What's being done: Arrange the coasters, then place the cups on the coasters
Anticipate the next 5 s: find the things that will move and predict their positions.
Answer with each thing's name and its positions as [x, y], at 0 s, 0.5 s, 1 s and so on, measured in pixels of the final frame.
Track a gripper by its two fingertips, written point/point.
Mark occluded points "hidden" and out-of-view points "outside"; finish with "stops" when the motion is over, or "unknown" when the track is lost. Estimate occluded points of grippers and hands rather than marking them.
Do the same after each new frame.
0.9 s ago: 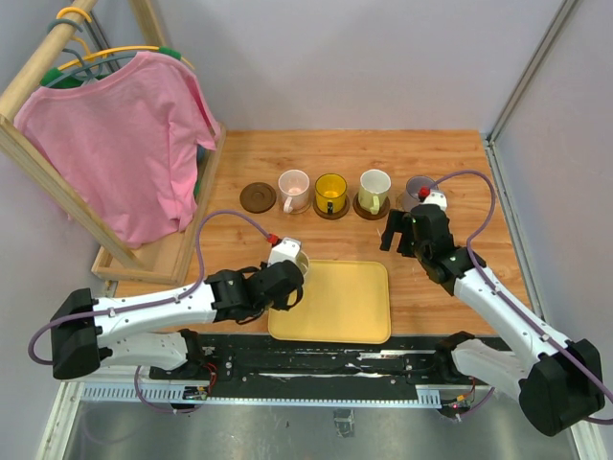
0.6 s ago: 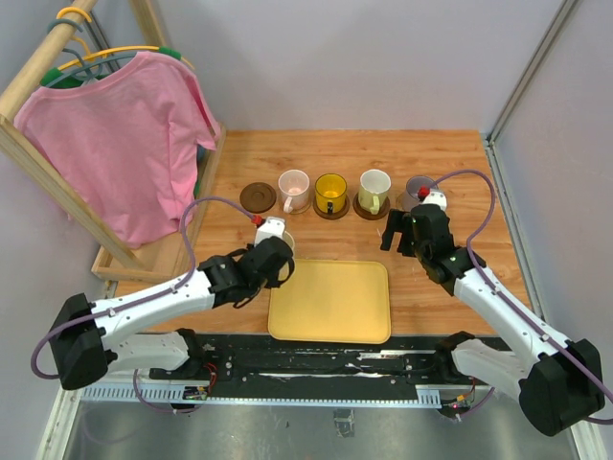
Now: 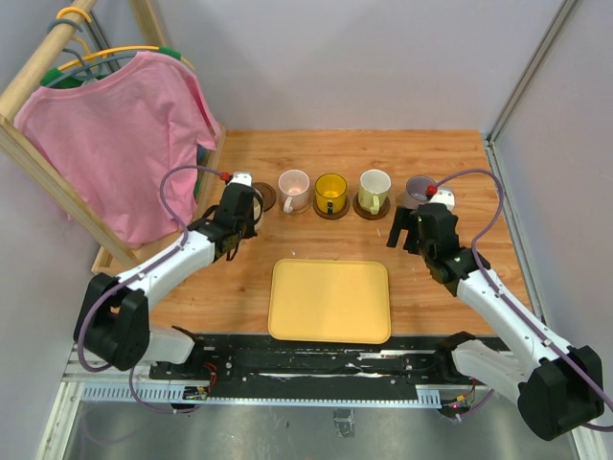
cream mug: [249, 212] [251, 193] [253, 185] stops
robot's left gripper: [243, 223]/[247, 223] [246, 201]/[250, 201] [249, 197]/[253, 197] [250, 196]/[254, 196] [251, 198]/[255, 198] [247, 197]/[255, 197] [246, 199]/[253, 199] [246, 200]/[250, 200] [237, 198]/[257, 197] [223, 186]/[255, 182] [219, 201]/[251, 195]
robot's right gripper: [393, 231]/[427, 237] [393, 230]/[427, 236] [393, 230]/[427, 236] [393, 230]/[427, 236] [392, 230]/[425, 236] [391, 231]/[424, 236] [390, 231]/[423, 236] [389, 231]/[423, 236] [389, 231]/[422, 236] [391, 230]/[424, 236] [439, 221]/[471, 239]

